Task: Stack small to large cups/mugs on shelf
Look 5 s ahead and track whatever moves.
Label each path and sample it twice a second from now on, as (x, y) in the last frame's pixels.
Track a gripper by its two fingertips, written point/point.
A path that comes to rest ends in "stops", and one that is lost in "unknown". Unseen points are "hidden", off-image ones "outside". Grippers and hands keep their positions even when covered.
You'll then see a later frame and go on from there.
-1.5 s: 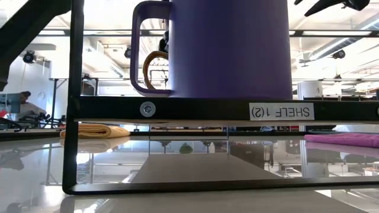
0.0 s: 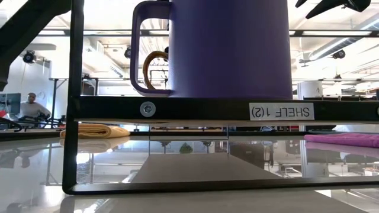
robot's left gripper: (190, 70)/(190, 70) (191, 69)/(191, 69) (189, 69)/(189, 69) (189, 69)/(191, 68) (186, 52)/(189, 49) (185, 4)/outside outside outside outside outside outside
robot's right gripper: (297, 9)/(306, 18) (298, 10)/(307, 19) (298, 10)/(307, 19) (298, 10)/(307, 19) (298, 10)/(307, 19) outside outside outside outside outside outside

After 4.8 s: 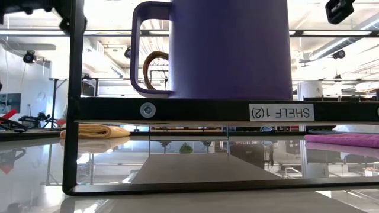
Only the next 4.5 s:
robot's left gripper: outside (84, 17)/(79, 9) (88, 51)/(85, 43) (89, 61)/(86, 54) (89, 68)/(87, 62) (89, 71)/(87, 65) stops
robot's right gripper: outside outside (323, 1)/(309, 18) (318, 21)/(306, 34) (318, 26)/(305, 39) stops

